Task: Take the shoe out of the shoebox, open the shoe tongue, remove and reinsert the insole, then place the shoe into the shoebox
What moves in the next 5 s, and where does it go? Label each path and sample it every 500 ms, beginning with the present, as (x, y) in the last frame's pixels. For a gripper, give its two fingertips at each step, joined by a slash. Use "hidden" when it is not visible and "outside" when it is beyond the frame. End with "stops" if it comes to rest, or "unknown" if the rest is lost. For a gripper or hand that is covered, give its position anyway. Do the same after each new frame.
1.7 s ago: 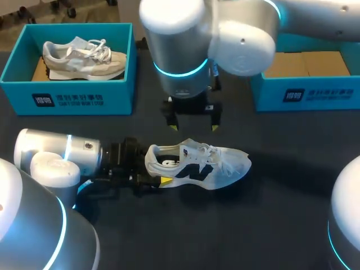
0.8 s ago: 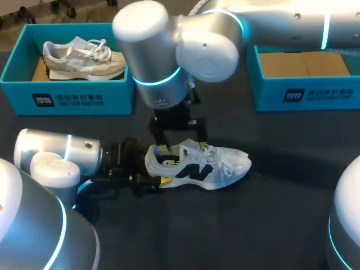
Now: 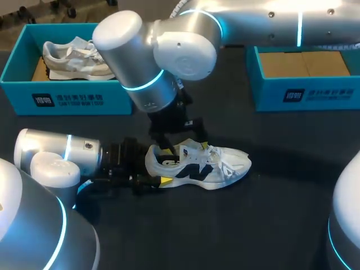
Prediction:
robot's right gripper: (175, 153)/(203, 148) (181, 159)/(209, 153) (182, 165)/(209, 156) (194, 161)/(218, 152) (208, 153)/(213, 152) (227, 152)/(228, 151) (240, 157)/(241, 157) (243, 163)/(252, 163) (238, 161)/(266, 160) (231, 147)/(261, 144) (212, 132)/(242, 123)

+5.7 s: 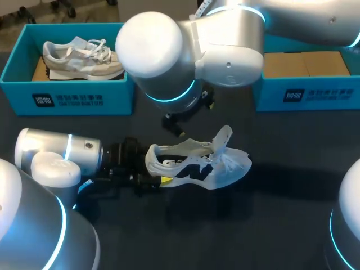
black insole with white logo: (194, 166) (194, 166) (194, 166) (194, 166) (194, 166) (194, 166) (194, 166) (194, 166) (194, 164) (195, 161) (192, 153)
robot's right gripper: (184, 131)/(207, 109) (181, 139)/(185, 128) (184, 132)/(184, 132) (183, 146)/(183, 146) (187, 154)/(187, 154) (188, 158)/(188, 158) (187, 162)/(186, 154) (186, 166)/(185, 155) (189, 168)/(189, 167) (200, 162)/(200, 161) (193, 145)/(193, 145)

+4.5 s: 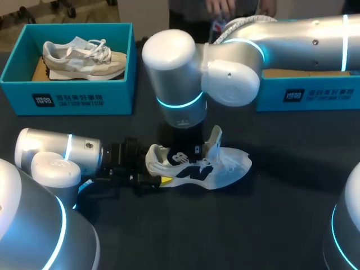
black insole with white logo: (195, 161) (192, 153) (187, 146) (182, 148) (180, 148) stops
robot's right gripper: (200, 162)/(200, 161) (193, 145)/(193, 145) (185, 133)/(185, 133) (173, 135)/(173, 134) (166, 138)/(163, 129) (174, 139)/(171, 117) (171, 140)/(171, 121) (171, 146)/(171, 129) (163, 147)/(162, 136) (161, 145)/(160, 137) (161, 144)/(160, 138)

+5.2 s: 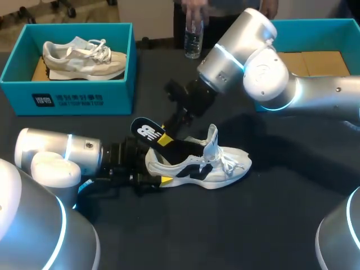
black insole with white logo: (178, 148) (176, 143) (173, 138) (166, 118) (157, 98) (158, 101) (156, 96) (157, 89) (169, 78) (178, 67) (186, 58)
robot's right gripper: (161, 145)/(160, 139) (158, 142)/(158, 142) (157, 131)/(157, 131) (152, 110)/(152, 109) (146, 89)/(146, 89) (147, 92)/(147, 91) (147, 91)/(147, 91) (150, 76)/(150, 75) (165, 57)/(165, 57) (169, 58)/(169, 57) (178, 34)/(178, 34)

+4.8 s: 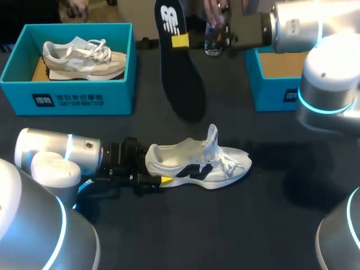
black insole with white logo: (181, 60) (193, 55) (198, 51) (205, 43) (204, 56) (202, 69) (209, 77) (214, 83) (217, 85) stops
robot's right gripper: (173, 41)/(173, 41) (186, 33)/(186, 34) (190, 28)/(190, 28) (198, 16)/(198, 17) (199, 31)/(199, 32) (200, 37)/(200, 38) (207, 47)/(207, 48) (211, 54)/(211, 54) (214, 61)/(214, 61) stops

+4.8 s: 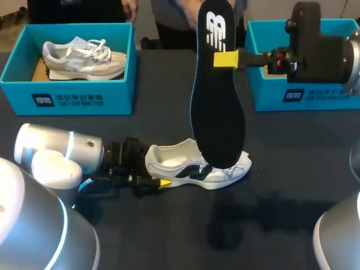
white sneaker with black logo: (197, 165) (190, 161) (183, 158) stops
robot's left gripper: (169, 158)/(171, 182) (155, 153)/(157, 177) (153, 153)/(156, 177) (151, 153)/(154, 177) (150, 146)/(153, 172) (150, 146)/(153, 171) (152, 136)/(154, 162) (147, 131)/(148, 156) (147, 131)/(149, 156) (139, 126)/(140, 151) (139, 126)/(140, 151)

